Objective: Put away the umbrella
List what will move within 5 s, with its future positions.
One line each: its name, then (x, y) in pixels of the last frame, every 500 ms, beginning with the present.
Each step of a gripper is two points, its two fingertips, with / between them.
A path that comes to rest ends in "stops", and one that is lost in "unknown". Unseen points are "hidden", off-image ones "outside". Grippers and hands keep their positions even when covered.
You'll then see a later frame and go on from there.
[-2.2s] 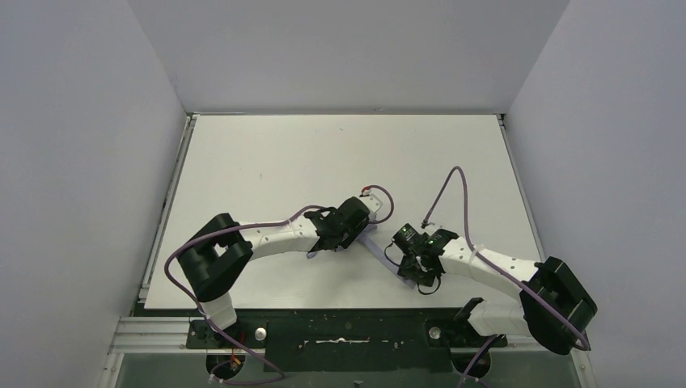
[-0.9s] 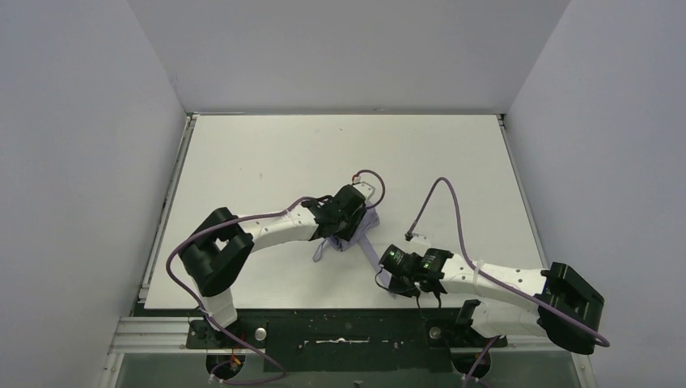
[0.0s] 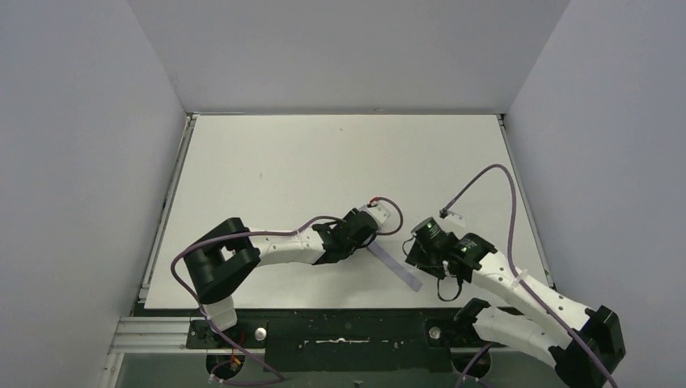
robot's left gripper: (346, 231)/(351, 236) (348, 229)/(351, 235) (355, 229)/(356, 235) (357, 229)/(358, 236) (358, 230)/(359, 237) (358, 232)/(359, 238) (353, 231)/(355, 245) (330, 220)/(342, 238) (271, 194)/(297, 202) (311, 187)/(329, 198) (330, 200)/(343, 214)
robot's right gripper: (411, 261)/(424, 267) (443, 186)/(455, 193) (400, 144)/(414, 137) (378, 211)/(377, 194) (377, 227)/(374, 209) (374, 233)/(372, 218) (372, 231)/(372, 224) (373, 231)/(373, 222) (368, 223)/(368, 213) stops

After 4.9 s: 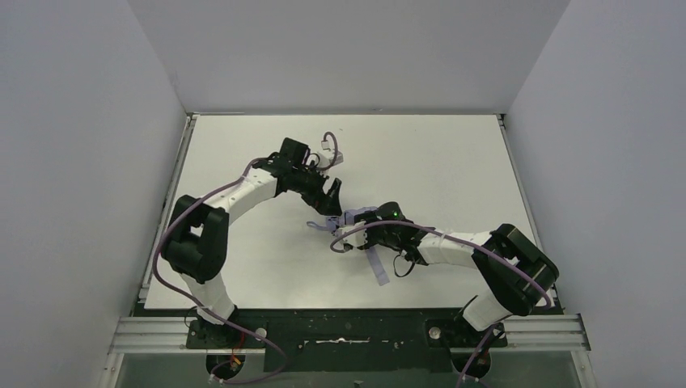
robot's left gripper: (328, 199)/(342, 213) (335, 209)/(347, 223) (343, 220)/(351, 233) (346, 227)/(349, 232) (347, 229)/(351, 235) (346, 227)/(349, 233) (345, 224)/(348, 230) (345, 224)/(348, 230) (345, 224)/(348, 230) (344, 224)/(348, 230) (342, 219)/(347, 225)
robot's right gripper: (365, 225)/(364, 215) (365, 226)/(364, 216) (365, 225)/(364, 215) (364, 224)/(364, 215) (372, 231)/(372, 215) (385, 230)/(394, 217) (401, 243)/(420, 245) (394, 255)/(412, 262) (388, 262)/(405, 269) (395, 262)/(402, 265) (387, 258)/(387, 258)

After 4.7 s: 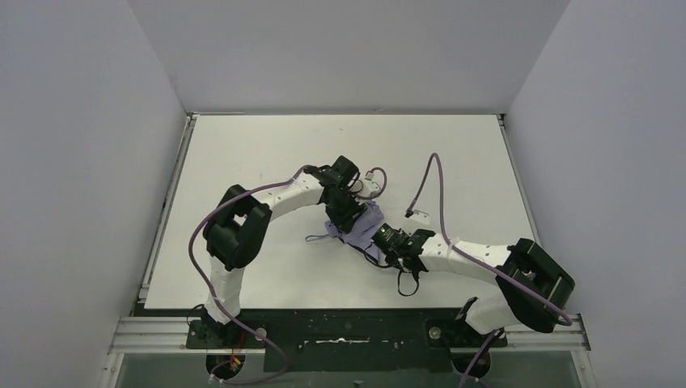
robot's left gripper: (344, 224)/(348, 230) (338, 216)/(343, 221) (335, 219)/(341, 224) (338, 223)/(343, 230) (333, 215)/(337, 221) (342, 218)/(344, 226) (348, 225)/(349, 231) (351, 228)/(352, 234) (352, 227)/(352, 233) (353, 228)/(352, 234) (351, 223)/(352, 234)
robot's right gripper: (397, 260)/(397, 260) (377, 262)/(377, 262) (378, 271)/(378, 271) (383, 272)/(384, 273) (395, 262)/(412, 265) (437, 187)/(454, 194) (391, 165)/(407, 156) (373, 221)/(377, 205) (374, 228)/(376, 210) (375, 233)/(377, 221) (374, 231)/(376, 224)

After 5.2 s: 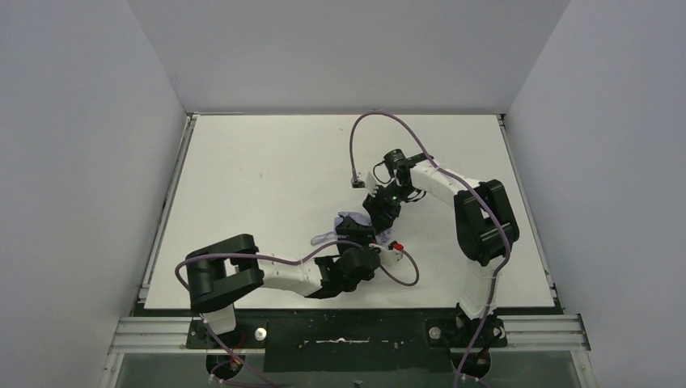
lavender folded umbrella: (363, 228) (358, 225) (354, 231) stops
robot's left gripper: (350, 219)/(354, 233) (320, 208)/(334, 221) (274, 190)/(297, 199) (313, 197)/(329, 210) (326, 215)/(339, 230) (335, 227)/(346, 238) (341, 231)/(344, 235) (343, 234)/(346, 238) (343, 234)/(347, 238) (337, 235)/(344, 239) (338, 237)/(345, 240)
robot's right gripper: (374, 231)/(377, 224) (371, 224)/(374, 214) (364, 229)/(364, 217) (358, 233)/(357, 223) (357, 233)/(357, 223) (357, 233)/(357, 223) (359, 232)/(359, 222) (366, 238)/(369, 219) (381, 234)/(397, 227) (385, 250)/(398, 255) (375, 247)/(385, 252)

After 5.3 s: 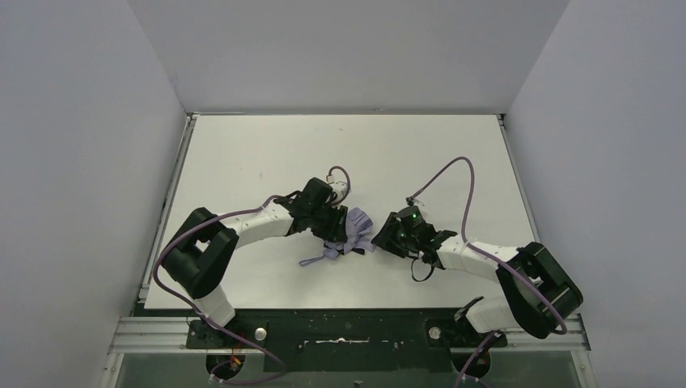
robot's right gripper: (374, 242)/(382, 246) (368, 239)/(375, 241) (359, 239)/(365, 242) (357, 237)/(362, 239) (357, 245)/(362, 246) (360, 237)/(367, 239) (362, 239)/(368, 242) (364, 234)/(369, 239) (368, 237)/(370, 240) stops

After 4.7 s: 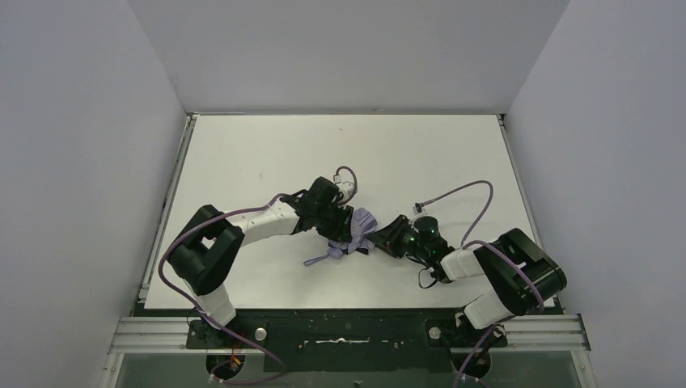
robot's left gripper: (343, 237)/(350, 240) (343, 237)/(350, 240) (344, 237)/(351, 240) (348, 241)/(354, 245) (350, 246)/(356, 249) (350, 243)/(357, 247) (354, 240)/(361, 244) (357, 238)/(363, 242) (357, 235)/(364, 240) stops
robot's right gripper: (368, 237)/(370, 239) (370, 240)/(372, 242) (369, 241)/(369, 241) (377, 247)/(377, 247) (379, 252)/(379, 252) (368, 242)/(368, 242) (367, 232)/(367, 232) (368, 226)/(368, 226) (368, 221)/(368, 221) (369, 218)/(369, 218) (364, 213)/(365, 214)

